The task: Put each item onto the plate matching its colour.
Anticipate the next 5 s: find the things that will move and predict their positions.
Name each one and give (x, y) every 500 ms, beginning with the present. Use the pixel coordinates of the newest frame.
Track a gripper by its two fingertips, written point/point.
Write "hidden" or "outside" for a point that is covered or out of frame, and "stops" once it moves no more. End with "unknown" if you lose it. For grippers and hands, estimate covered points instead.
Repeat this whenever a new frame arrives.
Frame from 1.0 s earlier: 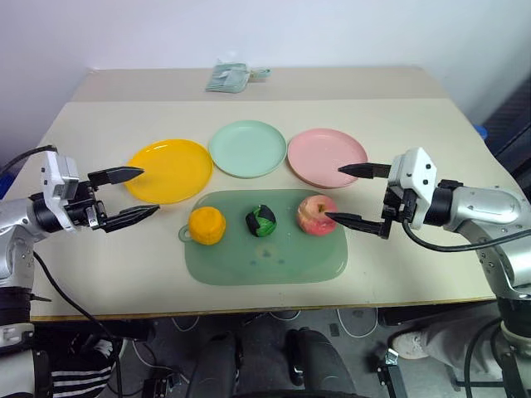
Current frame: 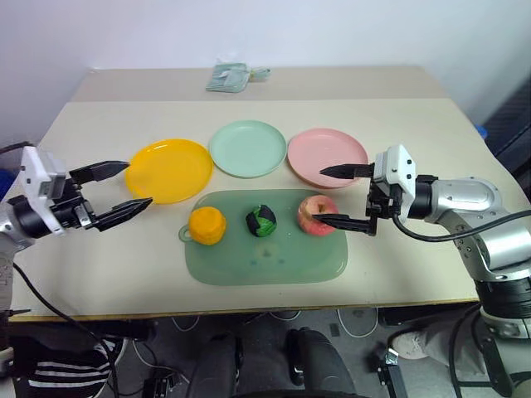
yellow-orange round fruit: (207, 226) (207, 226) (207, 226) (204, 212) (180, 177) (166, 171) (162, 168) stops
left gripper: (130, 164)/(154, 199) (173, 184)/(190, 218) (207, 210)/(220, 244) (201, 201)/(218, 230) (176, 164)/(202, 180) (162, 139)/(191, 150) (191, 163)/(210, 184) (192, 183)/(201, 215) (187, 187)/(197, 221) (182, 187)/(190, 221) (176, 194)/(185, 231)
right gripper: (319, 172)/(311, 216) (317, 177)/(311, 223) (318, 181)/(314, 230) (318, 177)/(315, 227) (317, 159)/(307, 207) (311, 146)/(296, 192) (308, 144)/(292, 189) (285, 150)/(271, 192) (256, 171)/(248, 212) (251, 194)/(245, 229) (254, 209)/(249, 229)

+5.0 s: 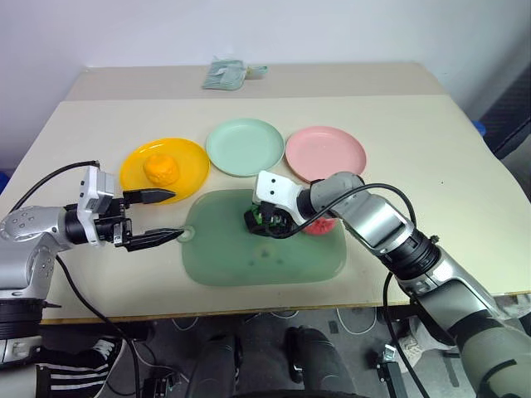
yellow-orange round fruit: (162, 168) (157, 170) (152, 173) (153, 172) (157, 170) (158, 170) (162, 168) stops
green and black toy vegetable: (261, 221) (255, 187) (249, 147) (253, 149) (261, 151) (262, 151) stops
pink-red apple: (317, 215) (313, 214) (308, 213) (310, 213) (314, 214) (314, 214) (319, 203) (331, 142) (328, 148) stops
left gripper: (176, 194)/(185, 231) (167, 181)/(182, 213) (157, 166)/(180, 192) (169, 170)/(191, 198) (190, 183)/(207, 216) (205, 194)/(217, 229) (206, 188)/(220, 221) (200, 178)/(218, 205) (189, 173)/(208, 199) (172, 171)/(190, 199) (158, 167)/(175, 197)
right gripper: (254, 209)/(249, 229) (249, 176)/(244, 193) (243, 136)/(236, 151) (268, 141)/(258, 166) (310, 160)/(296, 194) (320, 190)/(309, 226) (319, 183)/(306, 213) (329, 126)/(315, 147) (331, 128)/(312, 146) (328, 146)/(307, 178) (315, 185)/(304, 233)

